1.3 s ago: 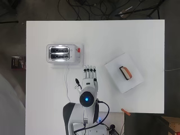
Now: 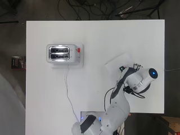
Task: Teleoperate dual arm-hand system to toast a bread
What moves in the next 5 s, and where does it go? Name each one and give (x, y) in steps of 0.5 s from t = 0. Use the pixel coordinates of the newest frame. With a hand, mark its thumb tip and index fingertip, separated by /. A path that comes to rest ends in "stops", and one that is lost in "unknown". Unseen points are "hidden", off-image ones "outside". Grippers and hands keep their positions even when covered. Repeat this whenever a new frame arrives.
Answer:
bread slice: hidden (127, 73) (126, 71) (92, 48) (69, 47) (50, 48) (57, 49) (60, 50) stops
five-fingered robot hand: (126, 79)/(134, 66) (126, 77)/(131, 66) (127, 74)/(130, 69) (94, 51)/(96, 46) (71, 50)/(72, 45) (52, 50)/(52, 44) (55, 51)/(53, 40) (72, 51)/(73, 37) (80, 50)/(87, 35) (79, 50)/(86, 37) (83, 50)/(88, 39)

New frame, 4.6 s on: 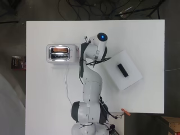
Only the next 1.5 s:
five-fingered robot hand: (79, 50)/(85, 37) (84, 50)/(89, 40) (78, 50)/(81, 40) (80, 47)/(85, 38)

